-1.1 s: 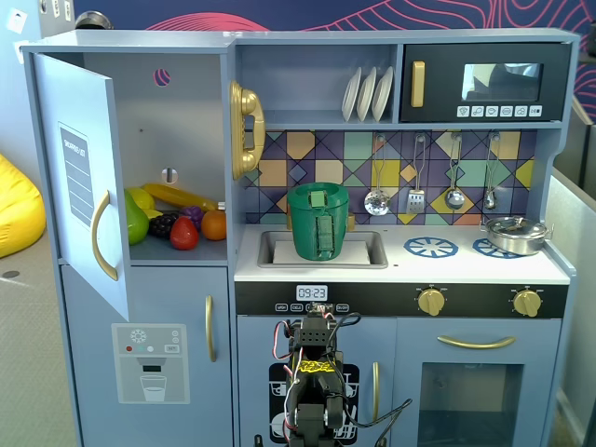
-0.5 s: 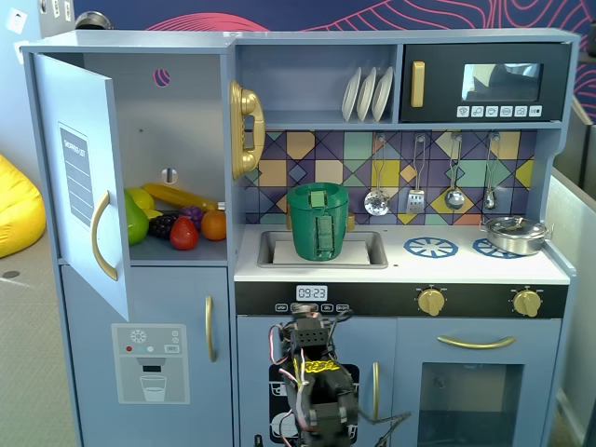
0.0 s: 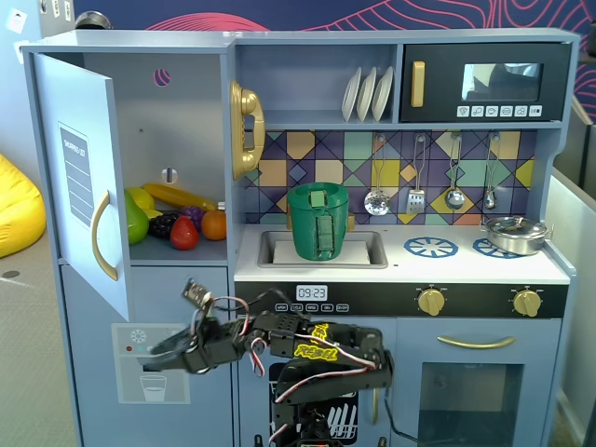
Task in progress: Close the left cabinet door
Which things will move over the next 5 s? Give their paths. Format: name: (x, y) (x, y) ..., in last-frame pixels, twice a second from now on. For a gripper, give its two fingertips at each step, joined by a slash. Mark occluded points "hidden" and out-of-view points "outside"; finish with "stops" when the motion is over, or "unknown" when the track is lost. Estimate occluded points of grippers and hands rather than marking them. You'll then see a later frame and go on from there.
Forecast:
blue cabinet door with shopping list: (83, 180) (83, 180) (83, 180) (83, 180) (87, 178) (109, 169) (131, 160) stops
black robot gripper: (149, 353)/(137, 361) (118, 353)/(117, 368) (94, 352)/(94, 370) (58, 354)/(59, 373) (44, 319)/(45, 337) (112, 281)/(114, 299) (181, 244)/(183, 261) (194, 237)/(196, 252) (240, 270)/(240, 287) (310, 335)/(310, 341) (314, 339)/(314, 344)

